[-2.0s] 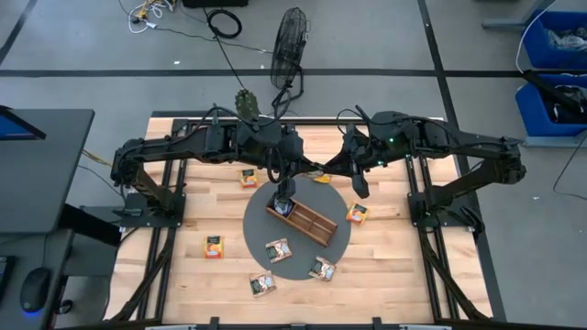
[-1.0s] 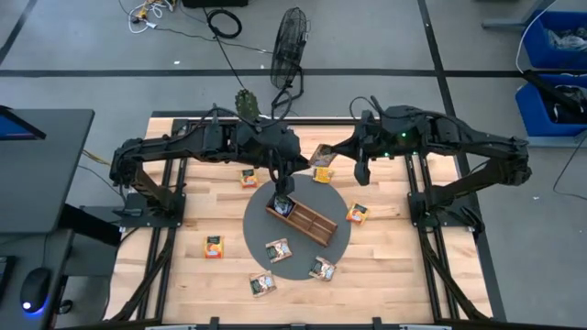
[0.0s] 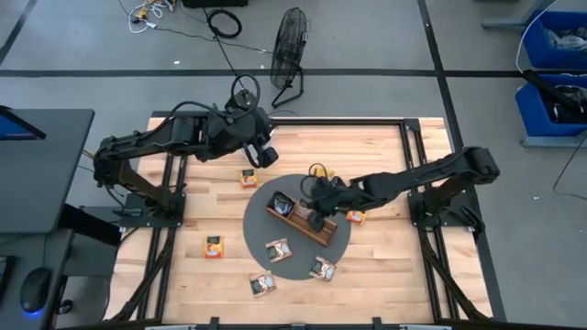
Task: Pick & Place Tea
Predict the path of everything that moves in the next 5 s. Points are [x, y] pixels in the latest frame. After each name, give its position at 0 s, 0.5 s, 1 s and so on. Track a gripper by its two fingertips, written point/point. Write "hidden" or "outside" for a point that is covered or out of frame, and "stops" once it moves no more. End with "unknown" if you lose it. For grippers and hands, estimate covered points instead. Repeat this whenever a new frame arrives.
robot's left gripper: [273, 120]/[277, 125] [271, 122]/[274, 127] [272, 122]/[275, 126] [272, 122]/[275, 126] [270, 123]/[273, 128] [273, 128]/[276, 133] [274, 129]/[276, 134] [277, 139]/[280, 144] [281, 146]/[283, 150] stops
robot's right gripper: [309, 205]/[309, 205] [307, 209]/[307, 209] [308, 209]/[308, 209] [309, 210]/[312, 205] [326, 223]/[327, 215] [334, 273]/[335, 261] [330, 279]/[333, 265] [328, 271]/[332, 258] [328, 272]/[331, 259] [328, 271]/[331, 260] [333, 268]/[334, 263]

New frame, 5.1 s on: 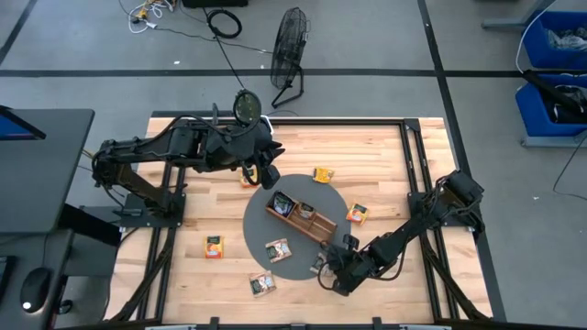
beige tea packet: [322, 265] [326, 256] [327, 208] [328, 160] [327, 148] [325, 147] [324, 145] [318, 154] [309, 172] [301, 189] [297, 193]
robot's left gripper: [282, 145]/[284, 150] [282, 145]/[285, 150] [289, 145]/[292, 149] [298, 147]/[301, 152] [312, 146]/[320, 160] [311, 138]/[323, 150] [316, 140]/[320, 145] [315, 147]/[315, 147] [302, 184]/[302, 184] [296, 192]/[296, 192] [294, 191]/[294, 191]
robot's right gripper: [333, 267]/[334, 265] [334, 258]/[334, 258] [333, 207]/[333, 207] [331, 162]/[331, 162] [329, 155]/[329, 155] [327, 155]/[327, 155] [326, 152]/[326, 152] [325, 155]/[329, 151] [333, 165]/[336, 153] [313, 184]/[314, 174] [304, 197]/[305, 187]

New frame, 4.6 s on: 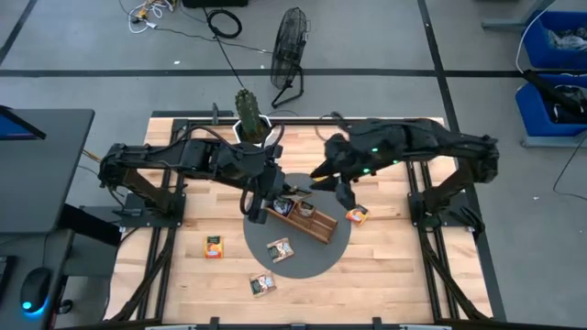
beige tea packet: [299, 192] [297, 193] [295, 194] [298, 195] [303, 199] [299, 211] [299, 213] stops
robot's left gripper: [295, 192]/[295, 192] [294, 190]/[294, 190] [294, 190]/[294, 190] [287, 180]/[287, 185] [256, 156]/[258, 164] [251, 148]/[254, 155] [252, 147]/[254, 155] [252, 147]/[254, 155] [246, 153]/[248, 161] [239, 193]/[242, 200] [253, 237]/[255, 244]
robot's right gripper: [311, 189]/[311, 178] [303, 198]/[304, 187] [303, 193]/[303, 191] [304, 187]/[304, 187] [304, 203]/[304, 203] [306, 215]/[306, 215] [305, 211]/[305, 211] [307, 213]/[307, 213] [303, 215]/[306, 208] [313, 216]/[317, 208] [312, 229]/[316, 222]

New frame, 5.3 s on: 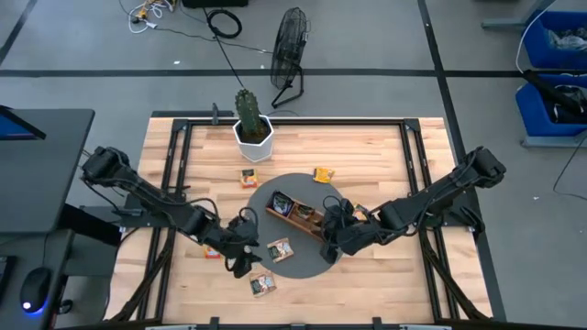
robot's left gripper: [259, 245]/[261, 259] [269, 234]/[273, 249] [277, 232]/[281, 248] [277, 238]/[280, 253] [281, 234]/[285, 250] [284, 231]/[287, 247] [287, 235]/[289, 248] [290, 235]/[292, 248] [290, 233]/[291, 247] [290, 235]/[290, 247] [288, 242]/[288, 242]

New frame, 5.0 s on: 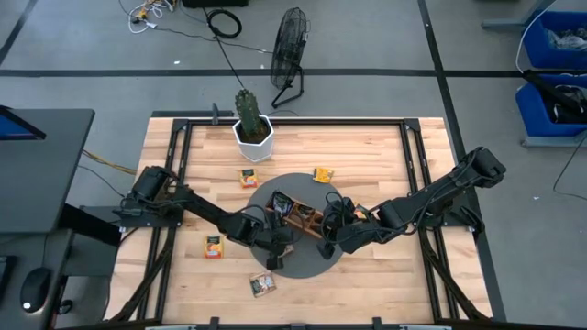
beige tea packet: [281, 247] [278, 219] [276, 192] [274, 167] [274, 154] [275, 148] [277, 145] [280, 144] [283, 145] [293, 169] [302, 195]
robot's left gripper: [288, 242]/[288, 242] [285, 213]/[285, 213] [273, 162]/[273, 162] [272, 155]/[272, 155] [269, 138]/[269, 138] [270, 136]/[270, 136] [273, 131]/[273, 131] [278, 134]/[278, 134] [278, 135]/[279, 135] [275, 148]/[278, 151] [285, 170]/[289, 189]
robot's right gripper: [311, 227]/[315, 221] [311, 227]/[315, 220] [293, 209]/[298, 201] [283, 177]/[292, 168] [283, 172]/[291, 161] [282, 161]/[289, 150] [282, 153]/[288, 146] [282, 155]/[286, 150] [285, 153]/[285, 153] [306, 166]/[306, 166] [311, 198]/[311, 198]

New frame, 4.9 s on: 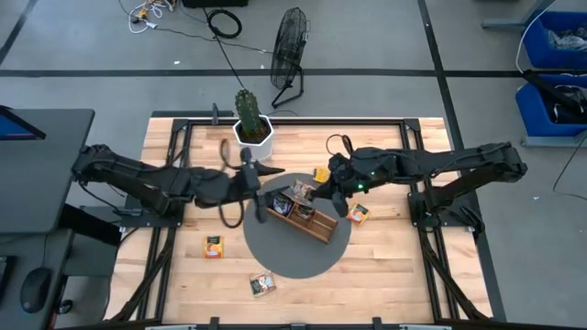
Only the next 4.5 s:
beige tea packet: [303, 192] [299, 203] [290, 196] [290, 192] [291, 188] [294, 185] [297, 182] [298, 190] [300, 200] [302, 210]
robot's left gripper: [285, 169]/[290, 185] [294, 183]/[294, 202] [291, 191]/[291, 203] [291, 196]/[291, 197] [287, 180]/[288, 181] [292, 181]/[292, 182] [292, 180]/[292, 180] [290, 175]/[292, 178] [254, 162]/[257, 167] [244, 159]/[247, 164]
robot's right gripper: [311, 195]/[311, 195] [305, 201]/[305, 201] [301, 197]/[301, 197] [301, 199]/[301, 197] [311, 182]/[313, 172] [305, 184]/[306, 171] [304, 185]/[305, 172] [305, 180]/[305, 180] [306, 195]/[306, 195] [307, 210]/[307, 210]

